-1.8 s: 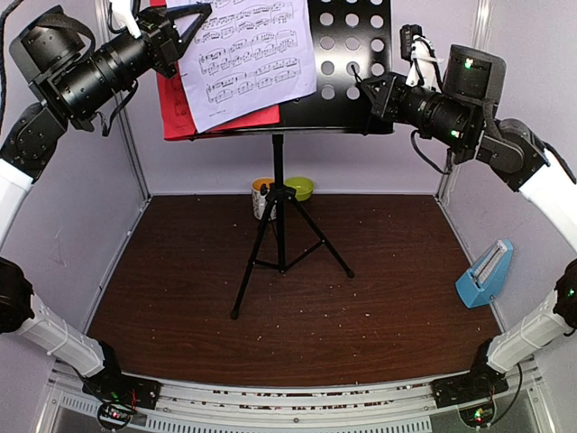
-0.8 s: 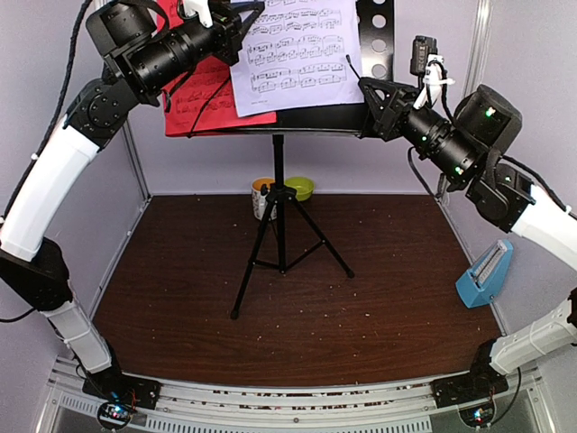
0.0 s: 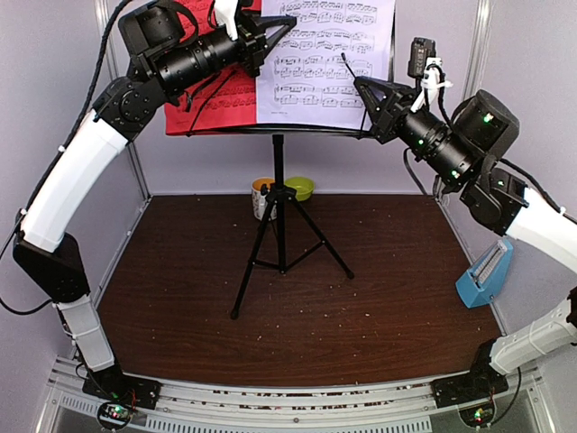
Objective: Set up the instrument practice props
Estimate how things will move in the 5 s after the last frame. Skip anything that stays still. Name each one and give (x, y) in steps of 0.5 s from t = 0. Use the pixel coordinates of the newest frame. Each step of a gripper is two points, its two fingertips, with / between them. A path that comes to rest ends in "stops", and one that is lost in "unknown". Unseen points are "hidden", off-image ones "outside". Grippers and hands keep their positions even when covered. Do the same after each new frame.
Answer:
left gripper: (297, 22)/(294, 18) (306, 30)/(303, 26) (288, 19)/(260, 10) (266, 29)/(226, 9) (223, 57)/(186, 33) (203, 133)/(168, 109) (208, 187)/(173, 165) (211, 196)/(177, 177) stops
right gripper: (353, 81)/(357, 78) (352, 80)/(356, 77) (350, 80)/(358, 76) (345, 78)/(366, 74) (363, 68)/(396, 66) (392, 128)/(427, 123) (452, 196)/(467, 179) (472, 219)/(487, 203) (481, 239)/(500, 236) (487, 256)/(509, 263) (483, 256)/(503, 266)

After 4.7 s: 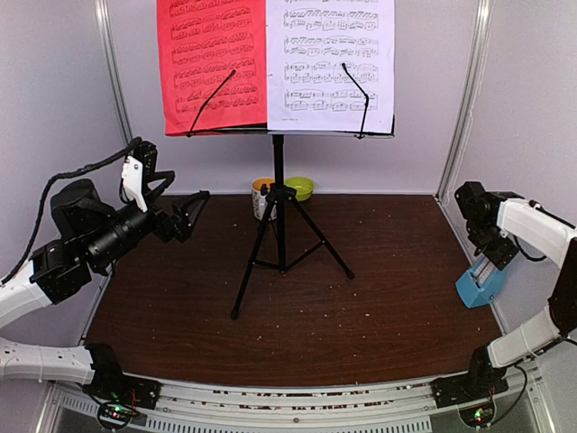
blue metronome: (485, 276) (483, 278) (457, 278) (408, 278) (369, 294) (349, 303) (343, 307) (343, 307) (343, 307) (341, 304) (335, 301)
clear plastic metronome cover: (489, 263) (487, 265) (462, 266) (415, 268) (382, 285) (367, 294) (363, 297) (362, 297) (362, 297) (357, 294) (348, 292)
left gripper: (209, 193)/(175, 174) (209, 193)/(174, 174) (212, 201)/(179, 178) (227, 231)/(198, 204) (265, 307)/(245, 277) (295, 341)/(286, 308) (317, 345)/(313, 310) (322, 339)/(320, 315) (323, 338)/(320, 317) (307, 330)/(296, 304) (292, 321)/(271, 290)
right gripper: (484, 256)/(505, 265) (481, 257)/(501, 267) (455, 257)/(476, 266) (407, 259)/(429, 262) (371, 274)/(387, 265) (355, 284)/(371, 269) (350, 287)/(368, 271) (350, 286)/(368, 271) (350, 286)/(368, 271) (344, 283)/(364, 269) (334, 279)/(356, 269)

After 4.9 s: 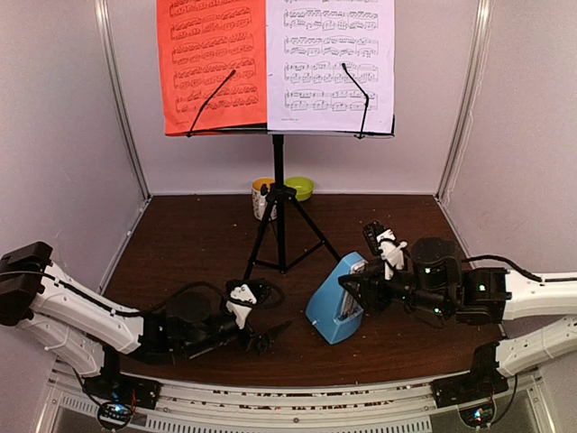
blue metronome: (338, 300) (322, 305) (314, 308) (314, 308) (302, 310) (291, 312) (288, 312) (288, 312) (288, 312) (291, 304) (292, 304)
clear plastic metronome cover: (352, 290) (329, 297) (317, 300) (317, 300) (301, 302) (286, 304) (280, 303) (279, 303) (279, 302) (282, 295) (282, 295)
left gripper: (292, 321)/(271, 290) (290, 318)/(268, 287) (286, 311)/(262, 280) (280, 304)/(256, 271) (274, 297)/(250, 266) (282, 298)/(256, 271) (300, 305)/(272, 281) (309, 304)/(280, 284) (311, 303)/(283, 284) (313, 293)/(285, 276) (314, 294)/(285, 277)
right gripper: (339, 280)/(360, 268) (316, 278)/(338, 274) (323, 269)/(346, 269) (341, 288)/(357, 285) (325, 322)/(333, 317) (314, 330)/(320, 325) (319, 324)/(324, 319) (321, 324)/(327, 319) (321, 325)/(326, 319) (315, 321)/(319, 315) (311, 316)/(316, 313)

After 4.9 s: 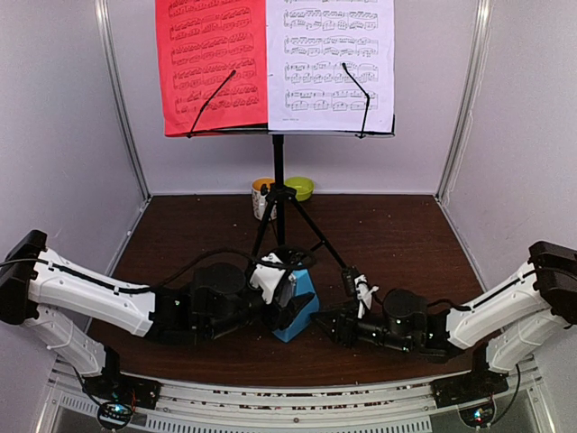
blue metronome: (292, 304) (294, 301) (294, 293) (294, 292) (294, 292) (294, 292) (294, 290) (298, 284) (301, 278) (300, 282) (301, 305)
clear plastic metronome cover: (282, 295) (283, 292) (282, 284) (283, 282) (283, 283) (283, 284) (283, 283) (282, 279) (281, 276) (281, 279) (289, 297)
left gripper: (314, 294)/(285, 277) (315, 291)/(286, 274) (316, 283)/(287, 266) (316, 283)/(287, 266) (316, 285)/(288, 267) (316, 287)/(290, 268) (316, 287)/(291, 267) (316, 285)/(290, 264) (316, 282)/(289, 262) (316, 284)/(289, 265) (320, 299)/(294, 281)
right gripper: (311, 316)/(316, 313) (311, 317)/(316, 313) (315, 312)/(319, 308) (313, 309)/(316, 305) (311, 309)/(314, 306) (310, 311)/(314, 307) (310, 310)/(315, 307) (316, 304)/(320, 300) (321, 298)/(325, 294) (329, 295)/(333, 291) (337, 300)/(341, 296)

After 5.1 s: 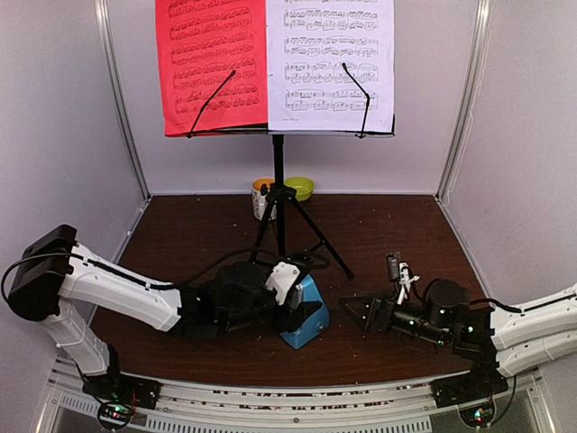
clear plastic metronome cover: (292, 301) (296, 304) (297, 304) (297, 303) (298, 303) (298, 303) (298, 303) (294, 304) (292, 304) (259, 293) (214, 278)
left gripper: (322, 303)/(296, 285) (326, 304)/(296, 285) (318, 300)/(294, 283) (309, 295)/(292, 281) (310, 294)/(293, 281) (310, 291)/(294, 280) (310, 289)/(295, 278) (305, 291)/(291, 281) (302, 296)/(288, 284) (267, 279)/(254, 270) (220, 256)/(209, 251)
right gripper: (339, 301)/(343, 298) (334, 294)/(338, 291) (320, 284)/(325, 280) (306, 274)/(312, 270) (306, 275)/(312, 270) (305, 274)/(311, 269) (302, 273)/(310, 269) (303, 275)/(311, 271) (306, 273)/(314, 269) stops

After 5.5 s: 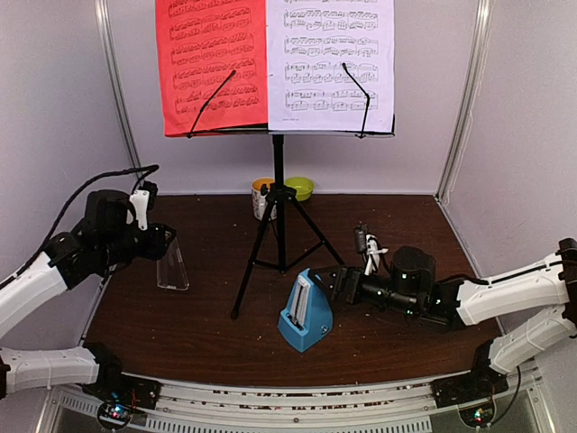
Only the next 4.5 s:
clear plastic metronome cover: (171, 264) (181, 269) (191, 271) (197, 272) (197, 272) hidden (197, 272) (197, 272) (197, 272) hidden
left gripper: (176, 234)/(166, 232) (187, 237)/(179, 231) (198, 237)/(193, 226) (199, 237)/(194, 223) (213, 264)/(205, 259) (258, 302)/(252, 294) (273, 309)/(270, 299) (284, 311)/(281, 302) (285, 298)/(281, 292) (279, 290)/(274, 286)
right gripper: (308, 273)/(315, 269) (318, 286)/(323, 282) (328, 302)/(333, 298) (337, 316)/(341, 312) (331, 322)/(335, 318) (327, 316)/(331, 312) (323, 310)/(327, 306) (323, 300)/(328, 296) (324, 291)/(329, 288) (311, 305)/(315, 301)

